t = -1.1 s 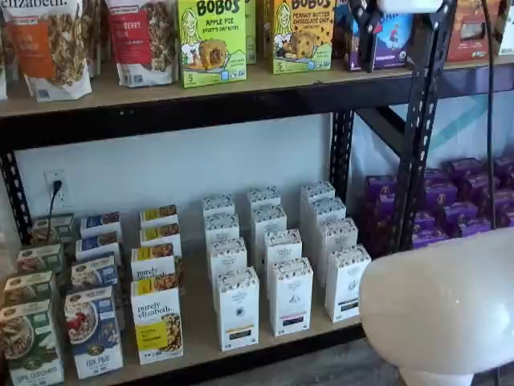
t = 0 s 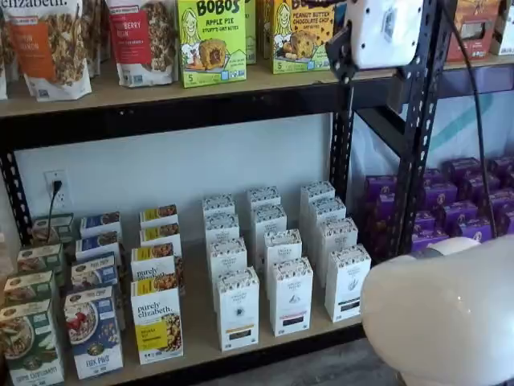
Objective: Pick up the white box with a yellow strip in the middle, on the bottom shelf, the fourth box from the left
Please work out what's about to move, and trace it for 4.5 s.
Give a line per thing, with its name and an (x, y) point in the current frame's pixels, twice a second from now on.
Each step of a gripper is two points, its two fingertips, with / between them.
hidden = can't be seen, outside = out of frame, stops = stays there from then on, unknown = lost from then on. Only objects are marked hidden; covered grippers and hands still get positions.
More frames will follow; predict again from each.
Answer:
gripper: (344, 112)/(392, 107) (323, 143)/(368, 137) (302, 172)/(344, 166) (285, 200)/(325, 194) (271, 224)/(309, 218) (261, 247)/(297, 240) (257, 263)/(291, 255) (255, 273)/(287, 265) (252, 280)/(284, 272) (245, 280)/(275, 273)

